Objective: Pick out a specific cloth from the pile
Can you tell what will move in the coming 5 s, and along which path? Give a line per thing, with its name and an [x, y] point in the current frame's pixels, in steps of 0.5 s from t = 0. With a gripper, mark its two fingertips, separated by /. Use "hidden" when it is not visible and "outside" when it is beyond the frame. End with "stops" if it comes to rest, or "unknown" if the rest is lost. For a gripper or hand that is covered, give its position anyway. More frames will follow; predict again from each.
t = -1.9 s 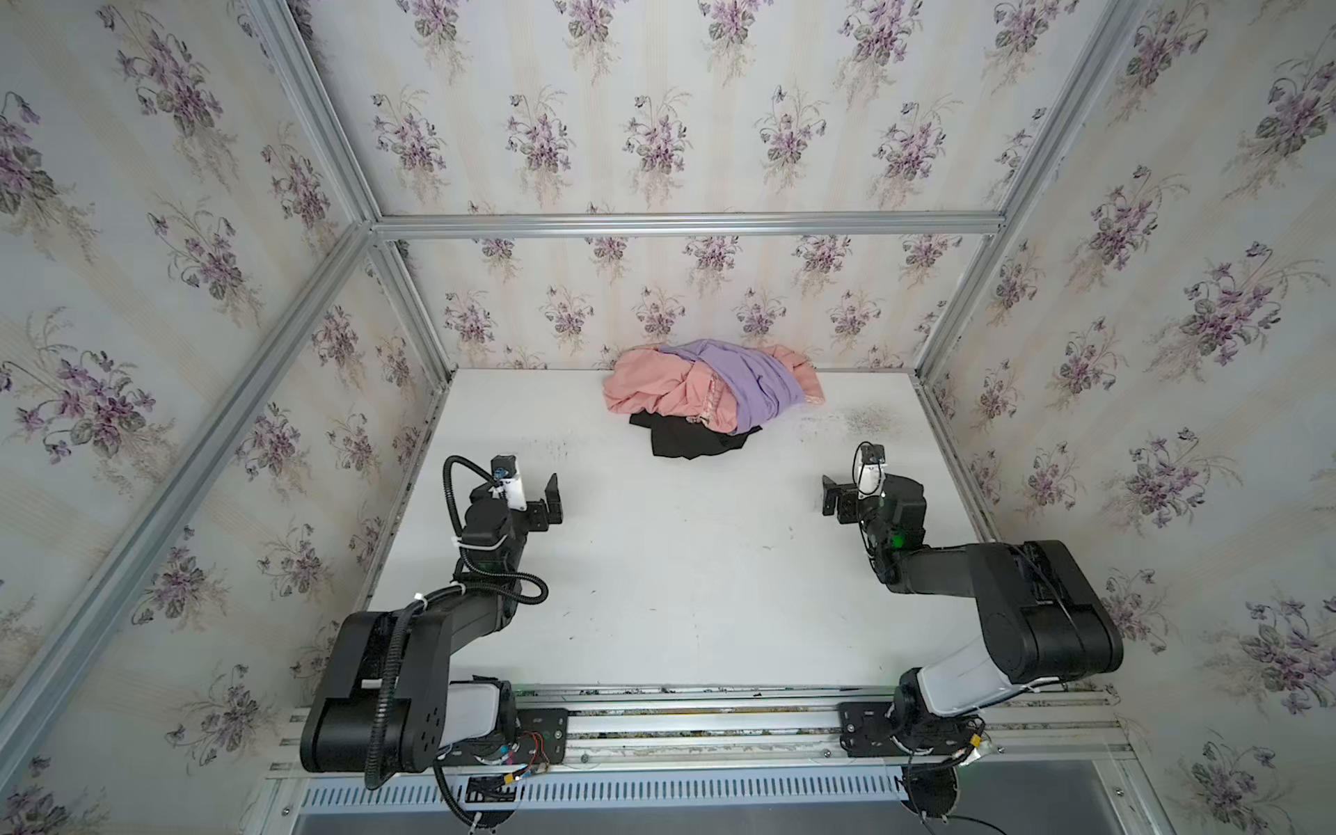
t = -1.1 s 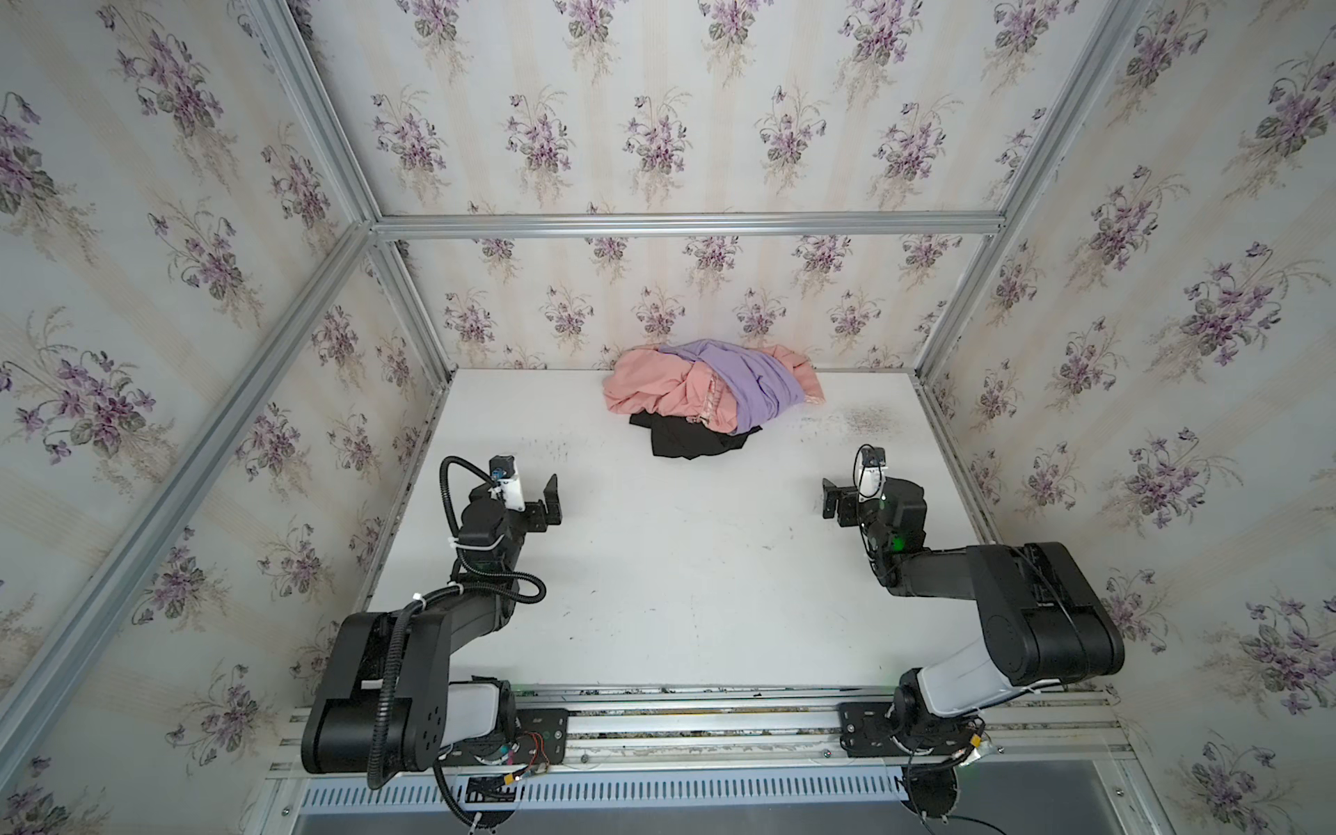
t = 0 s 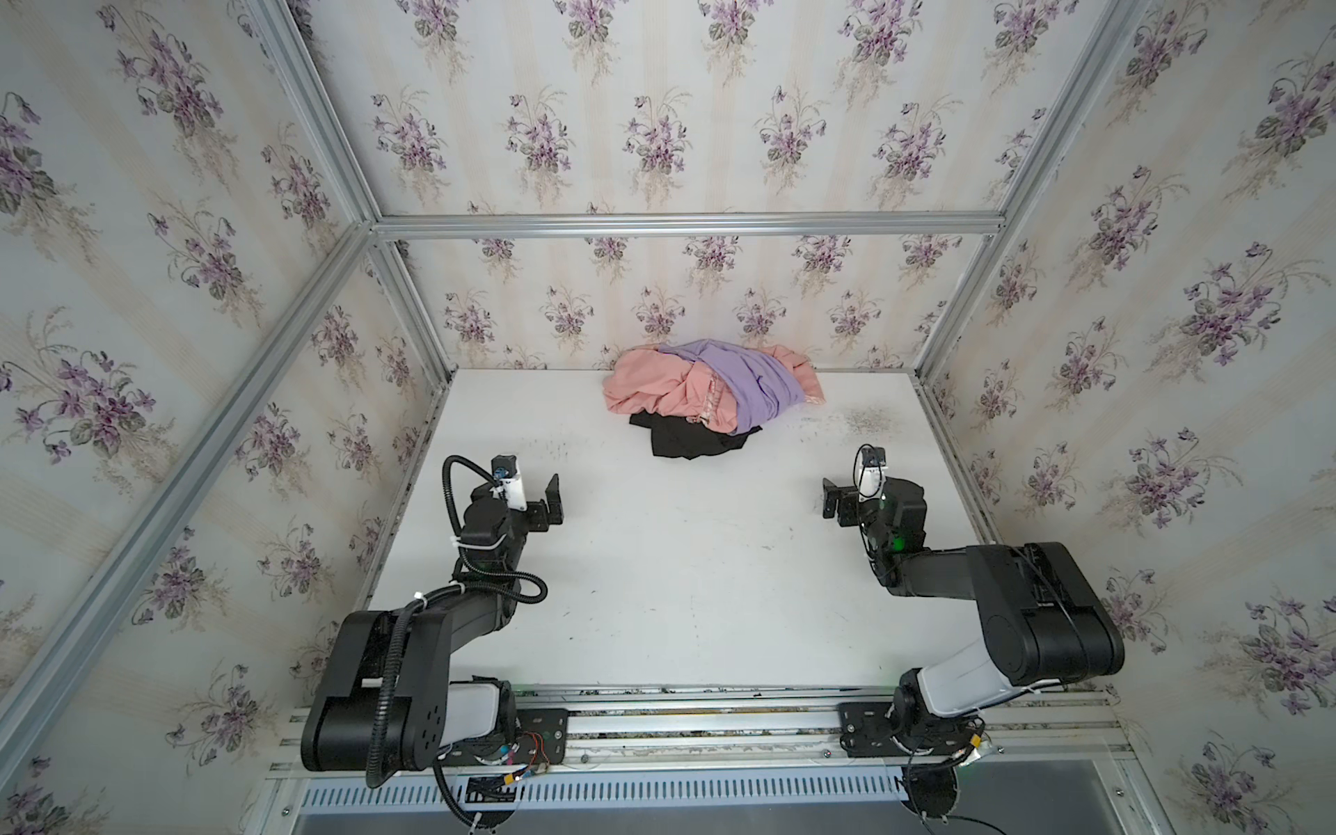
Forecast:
left gripper: [557, 474]/[516, 474] [557, 474]/[516, 474] [541, 443]/[499, 445] [575, 429]/[542, 424] [636, 422]/[616, 412] [672, 422]/[656, 406] [685, 423]/[671, 407] [683, 427]/[670, 412] [685, 423]/[674, 413] [683, 419]/[676, 413] [683, 411]/[676, 405]
right gripper: [822, 478]/[858, 474] [822, 478]/[858, 474] [841, 453]/[879, 453] [803, 455]/[830, 451] [757, 459]/[776, 453] [749, 459]/[767, 451] stops

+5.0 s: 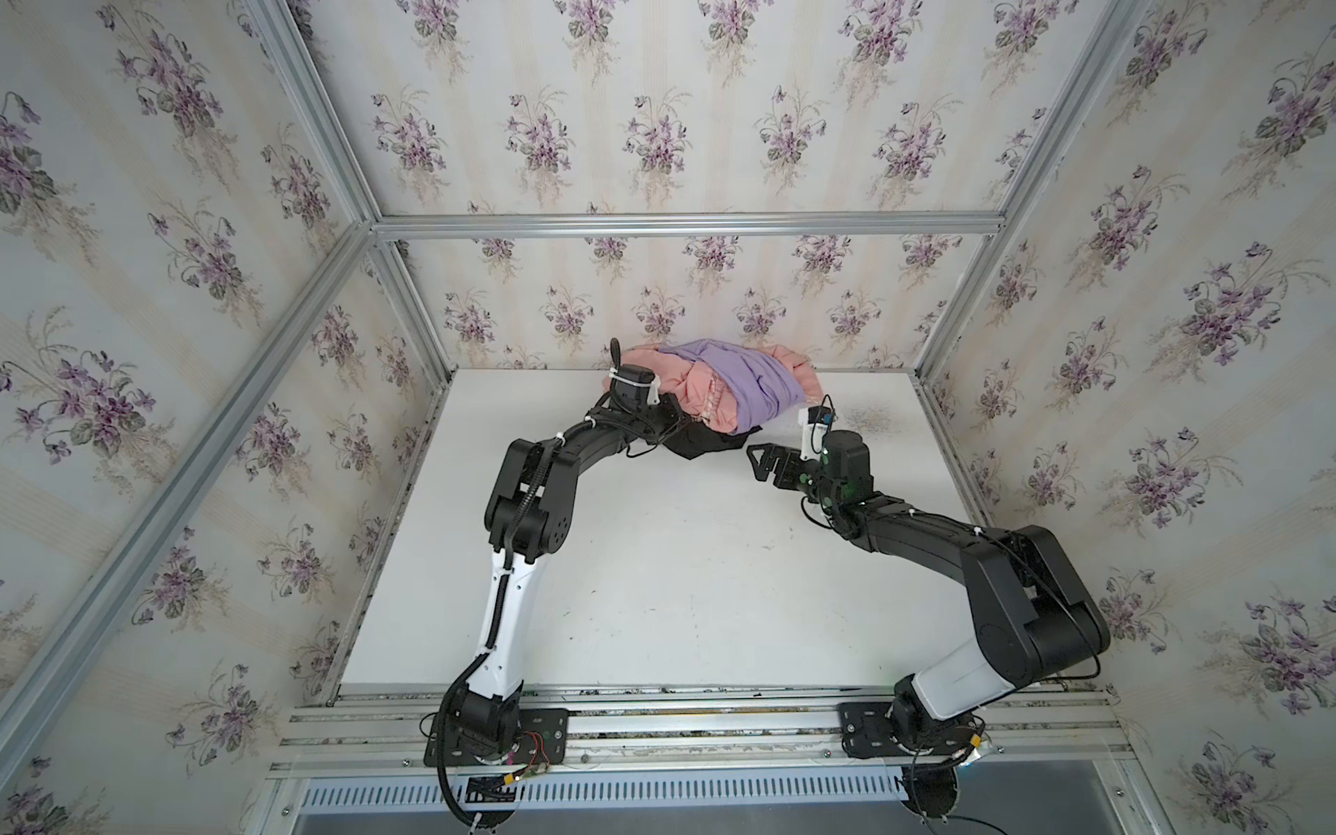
left gripper: [683, 411]/[676, 405] [683, 403]/[676, 396] [683, 394]/[676, 388] [684, 376]/[680, 370] [687, 359]/[682, 353] [689, 348]/[684, 342] [689, 347]/[685, 340] [689, 341]/[685, 335] [689, 337]/[685, 330] stops

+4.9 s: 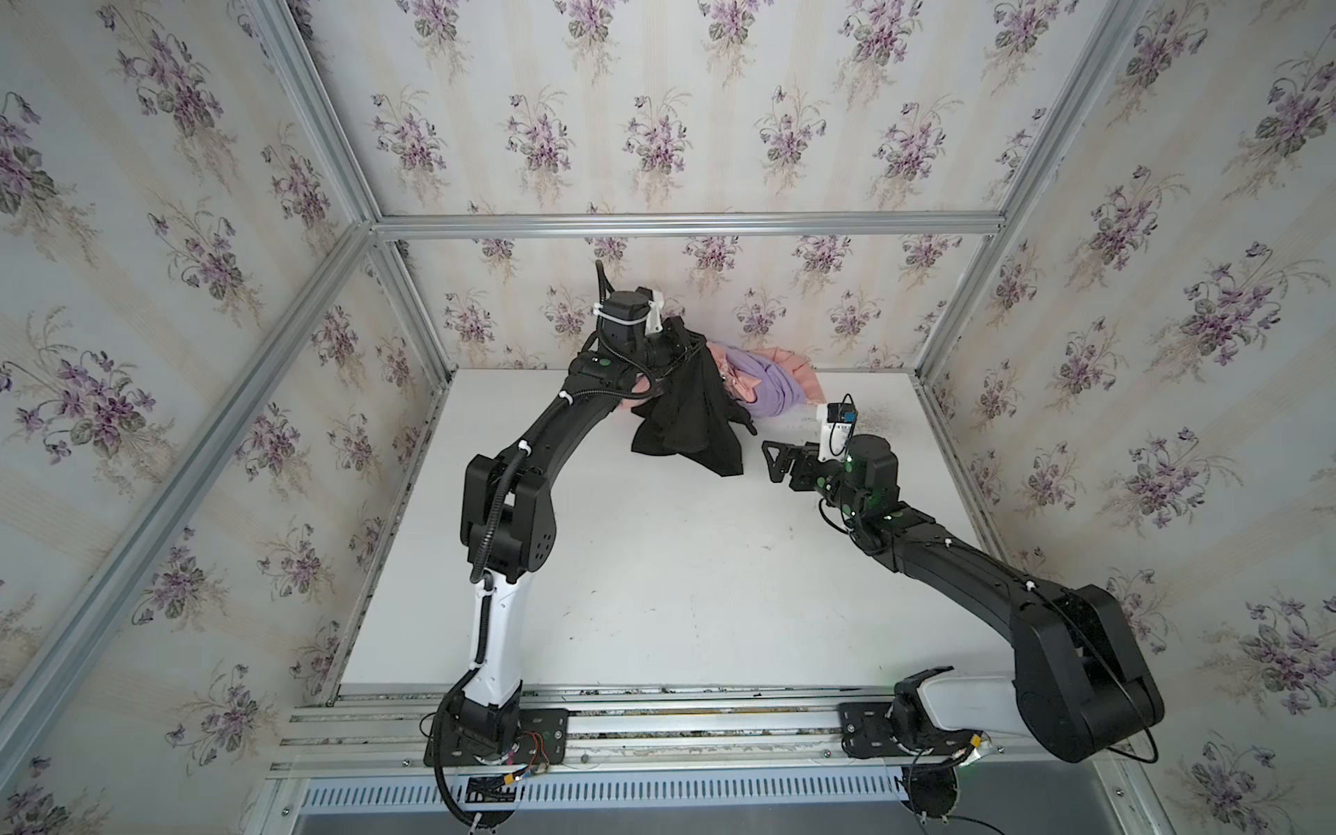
right gripper: [762, 440]/[781, 445] [762, 440]/[781, 445] [762, 440]/[781, 445] [762, 440]/[781, 445] [764, 438]/[782, 443] [764, 437]/[783, 443] [764, 436]/[783, 443] [764, 436]/[783, 443] [760, 438]/[780, 441] [750, 437]/[776, 429] [743, 436]/[772, 419]

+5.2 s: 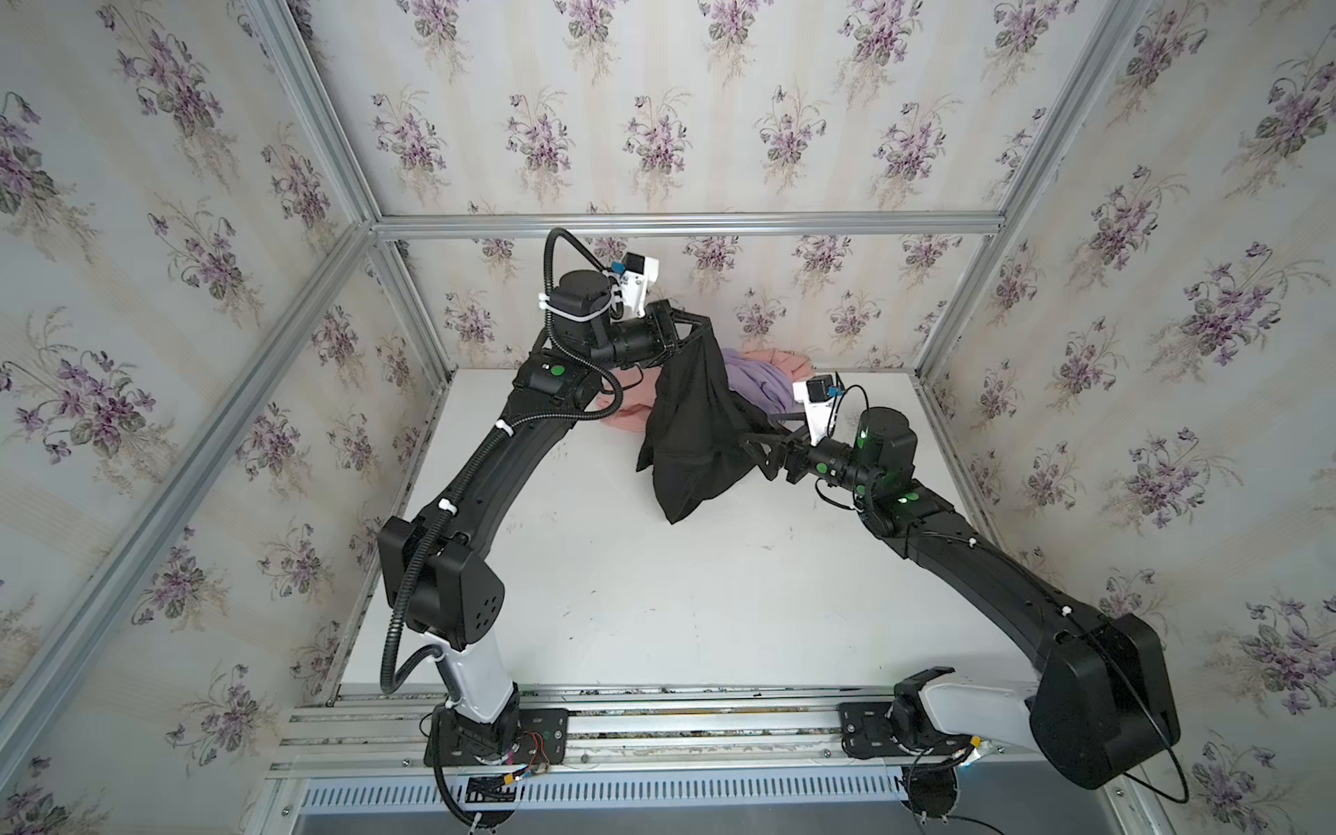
black cloth: [699, 426] [703, 432] [710, 453] [711, 501] [708, 533] [704, 547] [707, 558] [712, 576] [720, 587] stops
left gripper: [706, 321]/[704, 315] [710, 320]/[708, 314] [722, 342]/[721, 336] [730, 390]/[730, 384] [736, 427]/[736, 421] [738, 449]/[738, 443] [741, 464]/[741, 457] [752, 501]/[755, 495] [773, 527]/[778, 520] [785, 537]/[789, 531] [784, 543]/[789, 536]
right gripper: [741, 436]/[770, 417] [744, 448]/[767, 421] [750, 467]/[774, 432] [762, 503]/[781, 462] [769, 532]/[786, 488] [771, 550]/[788, 506] [774, 558]/[791, 516] [771, 565]/[790, 518] [777, 572]/[795, 518] [788, 588]/[809, 533] [793, 595]/[818, 543]

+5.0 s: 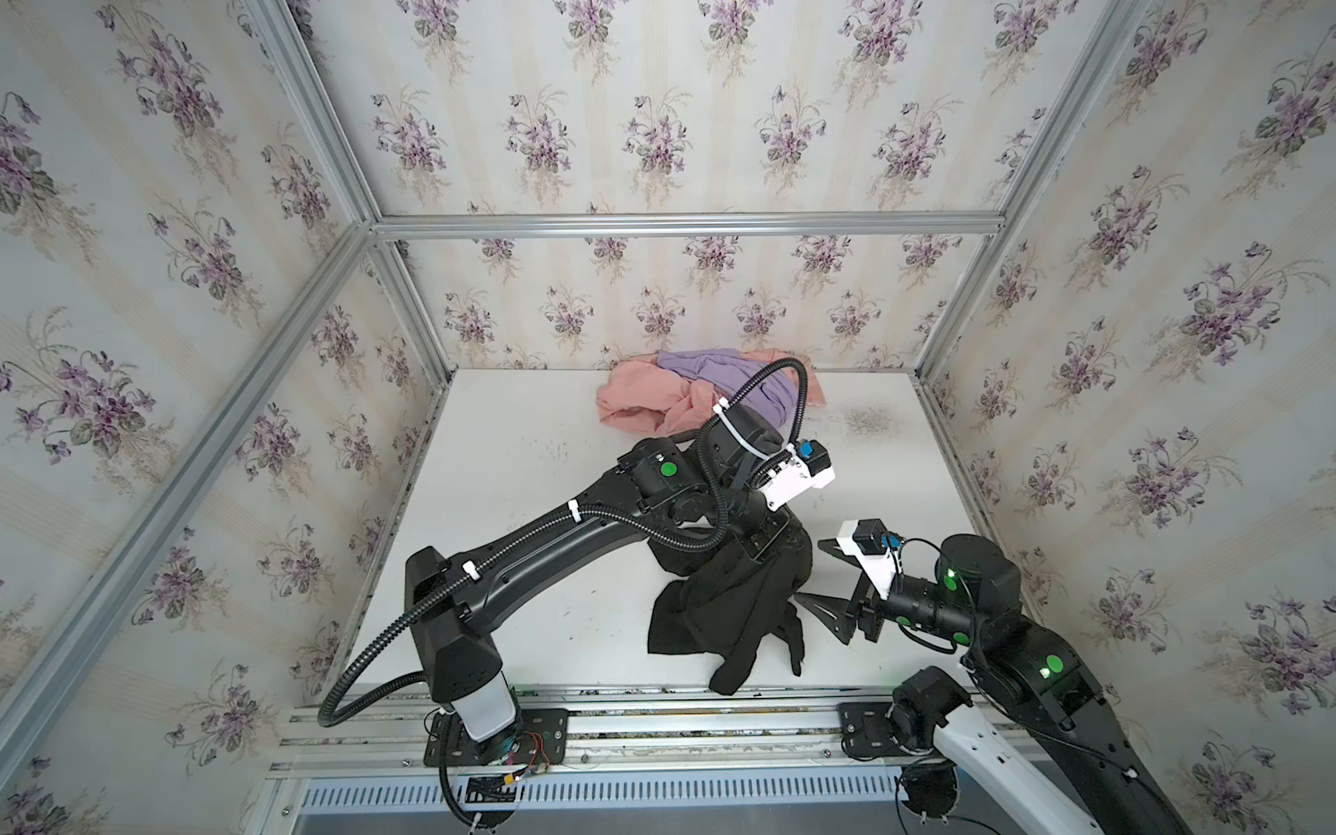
black cloth: [729, 593] [729, 596] [726, 597] [722, 595] [718, 595] [712, 597] [700, 593] [693, 584] stops
left gripper: [787, 543]/[791, 536] [748, 543]/[754, 536] [699, 548]/[705, 542] [678, 555]/[680, 549] [669, 555]/[671, 547] [668, 547]/[670, 539] [683, 526]/[683, 518] [695, 508]/[695, 501] [696, 502]/[695, 491] [674, 479]/[656, 464] [609, 490]/[578, 483]
right gripper: [793, 595]/[818, 543] [793, 596]/[818, 546] [789, 591]/[814, 546] [779, 569]/[802, 543] [749, 599]/[770, 582] [724, 630]/[743, 612] [693, 646]/[712, 628] [672, 650]/[691, 633] [669, 647]/[690, 630] [708, 611]/[734, 595] [770, 557]/[799, 543]

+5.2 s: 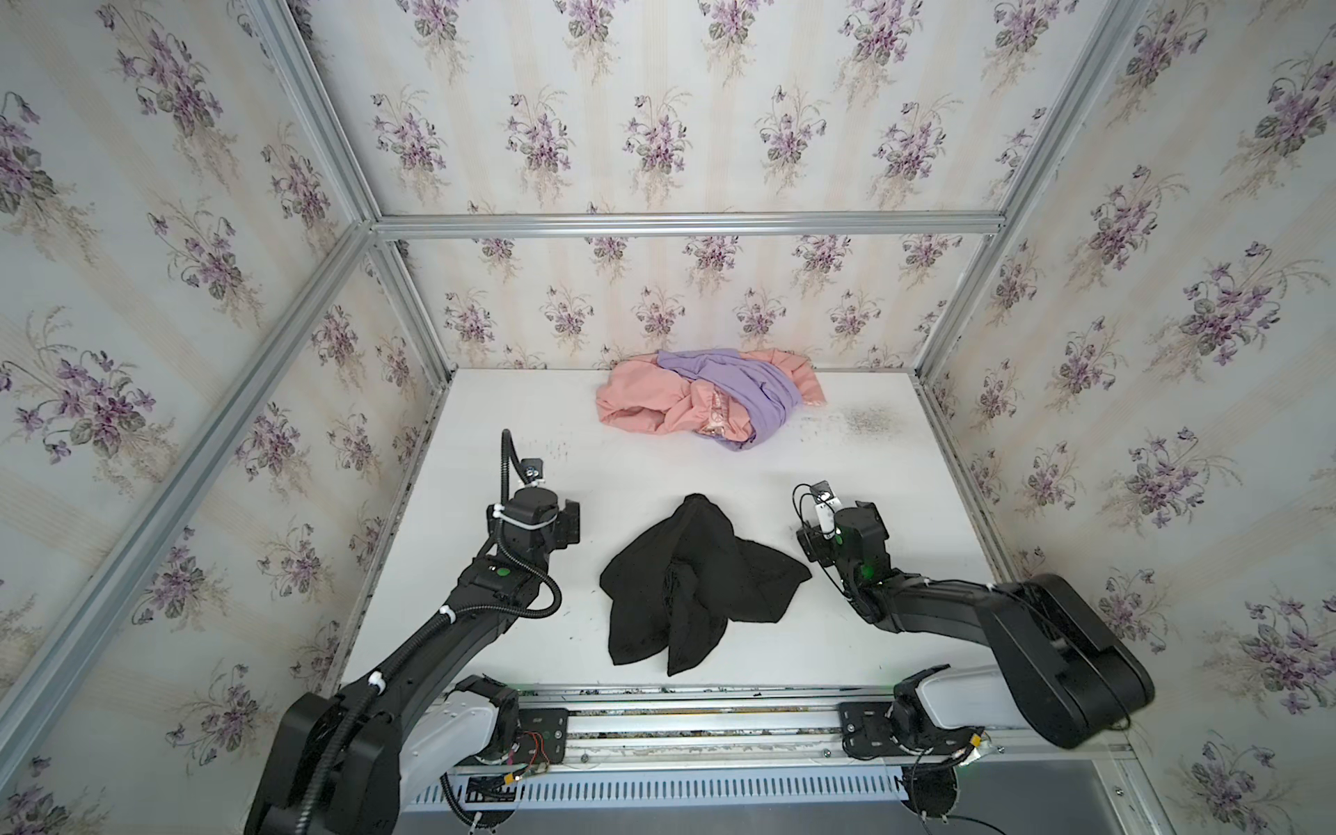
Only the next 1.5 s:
left gripper: [578, 501]/[543, 499] [545, 485]/[506, 485] [545, 475]/[505, 475] [545, 474]/[505, 474]
right gripper: [795, 534]/[825, 522] [829, 487]/[863, 484] [822, 475]/[857, 473] [820, 478]/[856, 474]

